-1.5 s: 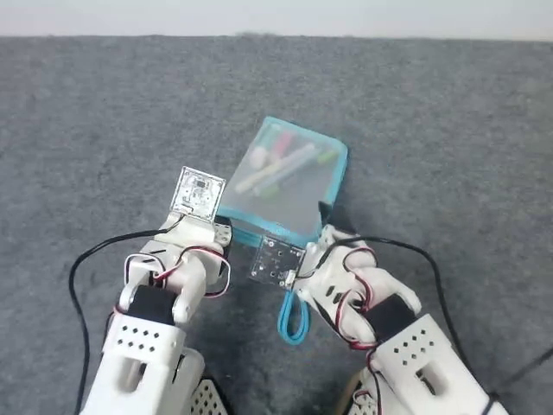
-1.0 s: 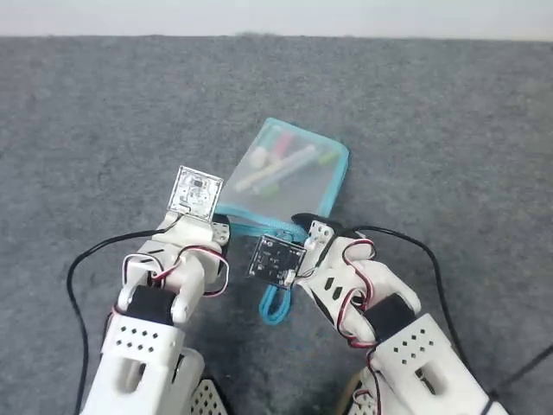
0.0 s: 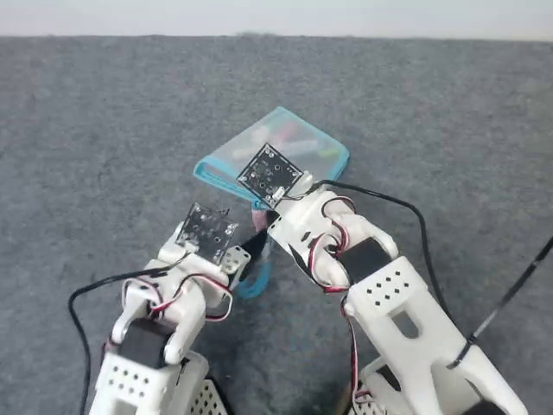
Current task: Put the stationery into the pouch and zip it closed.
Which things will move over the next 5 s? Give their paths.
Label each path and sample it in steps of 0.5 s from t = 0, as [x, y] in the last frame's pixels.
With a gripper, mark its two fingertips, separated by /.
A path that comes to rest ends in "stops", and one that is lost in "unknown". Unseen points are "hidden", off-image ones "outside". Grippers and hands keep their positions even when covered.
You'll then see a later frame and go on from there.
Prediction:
translucent mesh pouch with blue trim: [274, 161] [271, 164] [269, 167] [266, 170] [237, 169] [256, 168] [262, 166] [261, 164] [264, 166] [264, 173] [264, 173]
cream pen: [270, 149] [268, 152] [266, 154] [264, 157] [243, 156] [259, 156] [264, 156] [263, 155] [264, 157] [264, 163] [264, 163]
light blue pen: [285, 151] [283, 155] [281, 159] [278, 163] [261, 164] [275, 162] [279, 160] [277, 158] [279, 160] stops
green and black highlighter: [296, 158] [295, 161] [293, 164] [291, 167] [265, 172] [284, 168] [289, 166] [288, 163] [289, 165] stops
green and white glue stick: [270, 127] [269, 130] [268, 132] [267, 135] [258, 131] [264, 133] [266, 133] [265, 132] [266, 134] stops
pink eraser: [286, 131] [285, 134] [284, 136] [283, 138] [273, 139] [280, 138] [282, 137] [282, 135] [283, 137] stops
left gripper: [229, 208]/[267, 228] [220, 208]/[247, 222] [211, 207]/[228, 215] [202, 207]/[208, 208] [168, 203]/[175, 204] [209, 212]/[217, 217] [225, 217]/[233, 223] stops
right gripper: [271, 184]/[276, 180] [273, 192]/[278, 187] [274, 199]/[279, 195] [276, 207]/[281, 202] [293, 206]/[298, 201] [267, 221]/[274, 214] [260, 230]/[271, 214] [265, 230]/[280, 207] [276, 230]/[295, 204] [282, 236]/[304, 214] [257, 237]/[275, 201]

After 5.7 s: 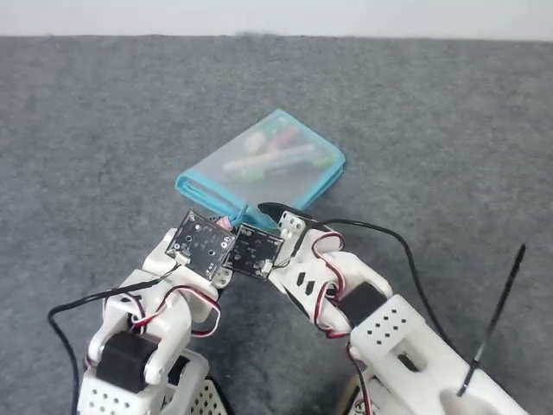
translucent mesh pouch with blue trim: [263, 170] [263, 170] [262, 175] [267, 184] [273, 193] [278, 201] [278, 210] [278, 206] [278, 203] [278, 202] [262, 194]
cream pen: [263, 159] [263, 159] [261, 165] [268, 172] [275, 180] [282, 187] [282, 189] [282, 188] [281, 187] [281, 188] [283, 181]
light blue pen: [278, 163] [278, 163] [276, 170] [283, 178] [289, 185] [295, 192] [295, 196] [296, 195] [296, 194] [295, 195] [286, 191]
green and black highlighter: [289, 169] [289, 169] [288, 176] [293, 183] [299, 191] [305, 199] [305, 205] [306, 202] [306, 202] [304, 204] [286, 200]
green and white glue stick: [266, 134] [266, 134] [266, 142] [273, 149] [281, 156] [288, 163] [288, 167] [289, 165] [288, 165] [287, 167] [300, 158]
pink eraser: [283, 138] [283, 138] [282, 146] [288, 154] [295, 162] [302, 170] [302, 175] [302, 173] [303, 173] [302, 174] [309, 170]
left gripper: [221, 220]/[229, 225] [220, 220]/[228, 226] [189, 209]/[196, 212] [204, 216]/[211, 220] [218, 224]/[226, 229] [232, 231]/[240, 237] [233, 228]/[241, 234] [232, 226]/[239, 232] [227, 223]/[234, 228] [201, 214]/[208, 218] [156, 213]/[162, 215]
right gripper: [246, 227]/[257, 206] [252, 220]/[275, 190] [263, 210]/[270, 203] [266, 226]/[277, 210] [269, 242]/[285, 217] [272, 258]/[292, 224] [266, 286]/[276, 253] [264, 267]/[277, 230] [269, 253]/[284, 222] [271, 233]/[278, 227] [277, 240]/[283, 234]

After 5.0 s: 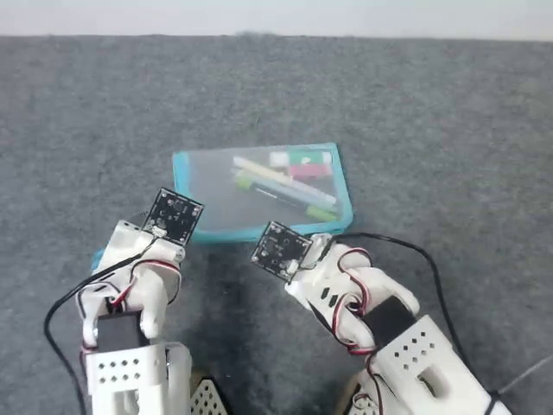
translucent mesh pouch with blue trim: [262, 194] [279, 200] [281, 207] [279, 208] [282, 209] [302, 219] [299, 226] [306, 228] [311, 230] stops
cream pen: [283, 181] [294, 185] [292, 189] [291, 189] [292, 191] [309, 205] [323, 220] [331, 222] [337, 223] stops
light blue pen: [286, 191] [302, 195] [302, 199] [301, 199] [302, 201] [321, 214] [321, 230] [330, 233] [336, 235] stops
green and black highlighter: [286, 200] [304, 203] [307, 208] [306, 209] [309, 210] [327, 222] [316, 235] [325, 239] [332, 242] stops
green and white glue stick: [300, 158] [308, 162] [304, 167] [302, 169] [301, 170] [321, 182] [351, 207] [358, 207] [363, 207] stops
pink eraser: [309, 170] [321, 171] [317, 178] [316, 180] [315, 181] [335, 193] [356, 221] [361, 221] stops
left gripper: [156, 213]/[162, 215] [200, 220]/[207, 225] [226, 228]/[233, 233] [232, 229]/[239, 235] [245, 252]/[251, 258] [198, 220]/[205, 224] [180, 220]/[186, 222] [200, 214]/[230, 219] [207, 208]/[255, 213] [157, 196]/[200, 190] [179, 220]/[206, 216]
right gripper: [277, 240]/[283, 234] [270, 249]/[277, 243] [261, 263]/[272, 239] [255, 267]/[264, 231] [261, 262]/[266, 223] [271, 269]/[278, 249] [274, 264]/[280, 257] [308, 241]/[314, 236] [339, 225]/[345, 222] [356, 241]/[362, 238] [380, 242]/[386, 241]

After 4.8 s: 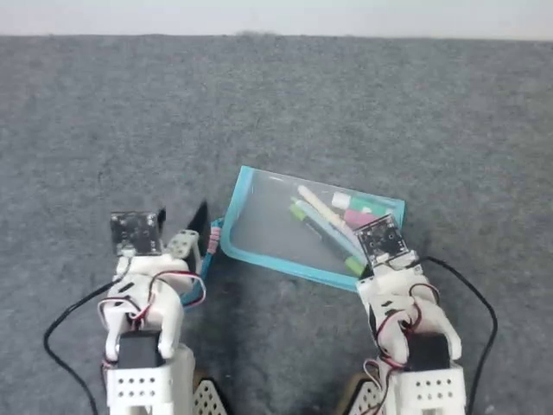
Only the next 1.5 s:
left gripper: [164, 207]/[206, 200] [201, 238]/[207, 240] [204, 238]/[210, 241] [206, 239]/[212, 242]
right gripper: [371, 241]/[377, 239] [395, 243]/[401, 242] stops

